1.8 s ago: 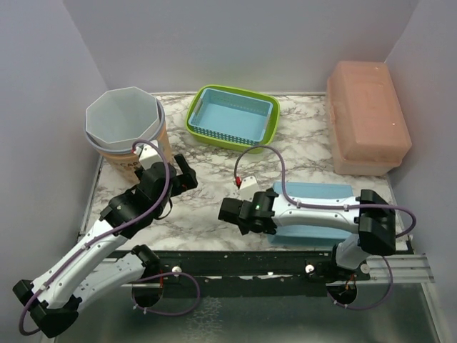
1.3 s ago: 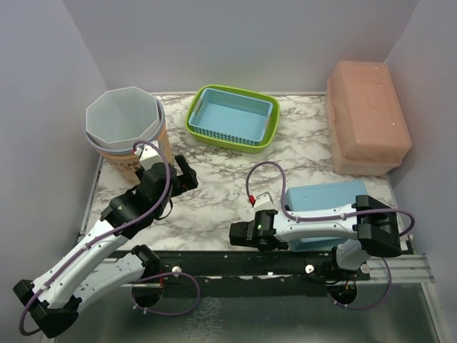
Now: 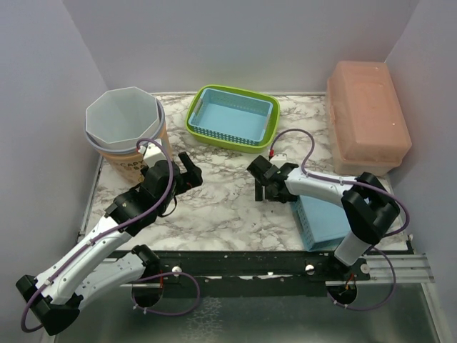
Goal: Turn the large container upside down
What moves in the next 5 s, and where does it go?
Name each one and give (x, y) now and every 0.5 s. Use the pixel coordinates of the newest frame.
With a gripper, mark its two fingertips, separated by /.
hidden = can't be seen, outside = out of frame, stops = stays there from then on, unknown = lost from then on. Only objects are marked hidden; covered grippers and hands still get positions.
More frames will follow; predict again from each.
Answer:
large blue perforated basket: (341, 214) (347, 212) (355, 211) (357, 211) (362, 211) (366, 212) stops
robot's left gripper: (175, 178)/(199, 169) (179, 178)/(203, 169) (179, 178)/(203, 170) (182, 177)/(206, 169) (186, 178)/(211, 171) (187, 178)/(211, 171) (191, 178)/(216, 174) (194, 179)/(218, 174) (196, 184)/(220, 181) stops
robot's right gripper: (264, 197)/(288, 197) (272, 188)/(296, 191) (283, 181)/(307, 187) (278, 187)/(301, 192) (287, 202)/(312, 208) (296, 205)/(321, 212) (293, 195)/(318, 204) (263, 151)/(284, 159) (257, 117)/(277, 126) (250, 116)/(265, 128) (246, 122)/(259, 133)

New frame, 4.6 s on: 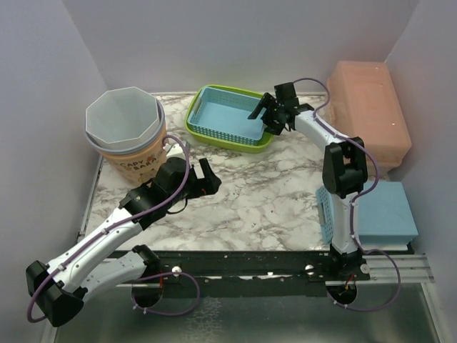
small blue perforated basket: (229, 116) (228, 115) (228, 115) (228, 115) (228, 115) (227, 116) (222, 124) (215, 138) (219, 139) (224, 139) (225, 138)
lime green plastic tub: (233, 119) (231, 119) (231, 119) (231, 119) (231, 119) (230, 120) (225, 127) (216, 141) (221, 142) (224, 142) (225, 141)
orange bucket with nested grey bins: (128, 133) (128, 133) (128, 133) (128, 133) (128, 133) (128, 133) (128, 133) (128, 133) (126, 132) (123, 131) (114, 129)
robot's left gripper: (196, 184)/(220, 181) (196, 184)/(220, 181) (195, 184)/(218, 180) (197, 185)/(221, 181) (195, 183)/(220, 179) (196, 184)/(220, 180) (196, 183)/(220, 179) (195, 182)/(219, 178) (192, 179)/(217, 176) (174, 153)/(199, 151) (157, 154)/(182, 151)
robot's right gripper: (249, 118)/(264, 130) (247, 121)/(260, 133) (250, 118)/(263, 131) (254, 116)/(265, 129) (251, 112)/(257, 123) (249, 113)/(252, 122) (225, 137)/(229, 146) (224, 143)/(229, 155) (232, 145)/(234, 151) stops

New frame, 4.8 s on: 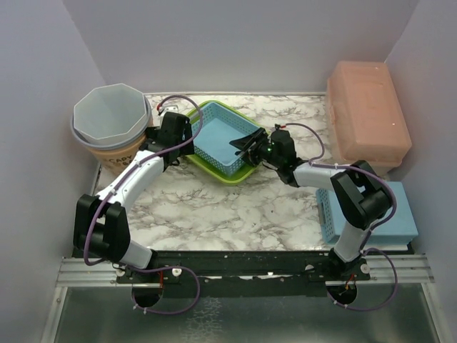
small blue perforated basket: (224, 138) (225, 137) (228, 133) (238, 124) (251, 117) (261, 108) (272, 102) (286, 104) (287, 107) (287, 113) (289, 119)
lime green plastic tub: (225, 141) (225, 141) (225, 141) (225, 141) (224, 141) (224, 141) (224, 141) (224, 141) (220, 153) (218, 159) (218, 159)
robot's left gripper: (159, 150)/(184, 147) (156, 155)/(181, 152) (159, 156)/(184, 153) (157, 155)/(182, 151) (149, 156)/(174, 152) (167, 164)/(190, 158) (184, 164)/(204, 155) (186, 172)/(205, 164) (179, 179)/(196, 174) (161, 176)/(180, 172) (166, 175)/(187, 172)
robot's right gripper: (231, 143)/(236, 152) (235, 144)/(237, 147) (237, 138)/(238, 140) (246, 130)/(247, 132) (255, 127)/(256, 129) (259, 120)/(261, 121) (275, 104)/(278, 105) (285, 113)/(289, 112) (284, 124)/(286, 122) (282, 140)/(285, 137) (283, 159)/(289, 149)

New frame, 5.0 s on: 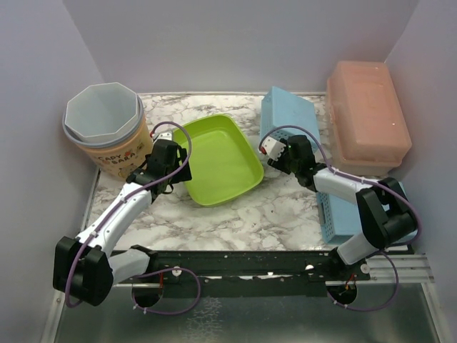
small blue perforated basket: (289, 119) (289, 119) (289, 117) (290, 118) (293, 118) (297, 119) (303, 122) stops
robot's left gripper: (166, 175)/(187, 172) (168, 175)/(190, 172) (169, 176)/(191, 172) (171, 178)/(193, 173) (171, 178)/(193, 174) (173, 179)/(194, 175) (173, 180)/(195, 175) (174, 180)/(195, 175) (174, 180)/(195, 175) (173, 183)/(195, 177) (173, 189)/(194, 183)
robot's right gripper: (282, 160)/(290, 148) (289, 156)/(300, 141) (283, 124)/(300, 114) (257, 110)/(277, 107) (261, 103)/(282, 99) (268, 104)/(288, 105) (278, 105)/(298, 109) (280, 105)/(299, 109) (282, 105)/(302, 109) (268, 101)/(289, 106) (251, 146)/(263, 149)

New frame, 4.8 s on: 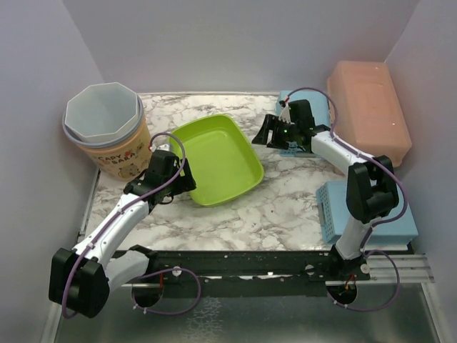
lime green plastic tub: (218, 159) (218, 159) (216, 159) (216, 159) (215, 159) (213, 155) (217, 154) (224, 152) (227, 151) (232, 153) (241, 152)
robot's left gripper: (173, 188)/(194, 182) (173, 189)/(194, 183) (174, 189)/(195, 183) (175, 190)/(196, 184) (176, 189)/(196, 183) (178, 183)/(198, 177) (178, 179)/(198, 174) (177, 178)/(198, 171) (172, 173)/(194, 166) (169, 166)/(192, 158) (168, 166)/(191, 158)
robot's right gripper: (254, 141)/(267, 145) (251, 156)/(261, 159) (252, 166)/(258, 169) (247, 155)/(255, 159) (245, 153)/(249, 156) (247, 158)/(248, 158) (252, 157)/(252, 158) (261, 156)/(262, 157) (264, 149)/(265, 149) (271, 147)/(273, 146) (273, 139)/(274, 139)

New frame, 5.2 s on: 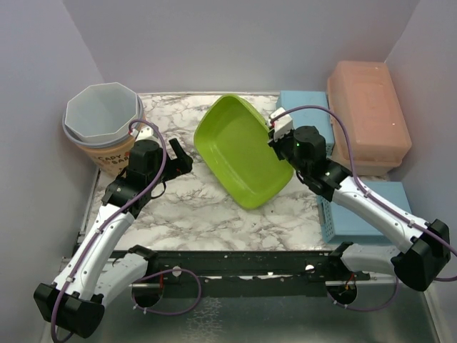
lime green plastic tub: (243, 151) (236, 167) (235, 161) (231, 165) (224, 172) (213, 183) (217, 186) (222, 188) stops
robot's left gripper: (168, 167)/(191, 159) (167, 167)/(190, 159) (160, 165)/(184, 156) (152, 170)/(177, 158) (135, 157)/(160, 141) (133, 158)/(158, 142) (138, 159)/(163, 145) (148, 172)/(173, 160) (150, 175)/(174, 163) (153, 180)/(177, 169) (161, 184)/(185, 174)
robot's right gripper: (272, 135)/(273, 134) (253, 143)/(254, 142) (252, 135)/(252, 134) (238, 151)/(239, 150) (227, 169)/(228, 168) (213, 198)/(213, 197) (218, 218)/(218, 217) (224, 223)/(224, 223) (221, 230)/(224, 222) (222, 216)/(233, 203) (242, 141)/(266, 133)

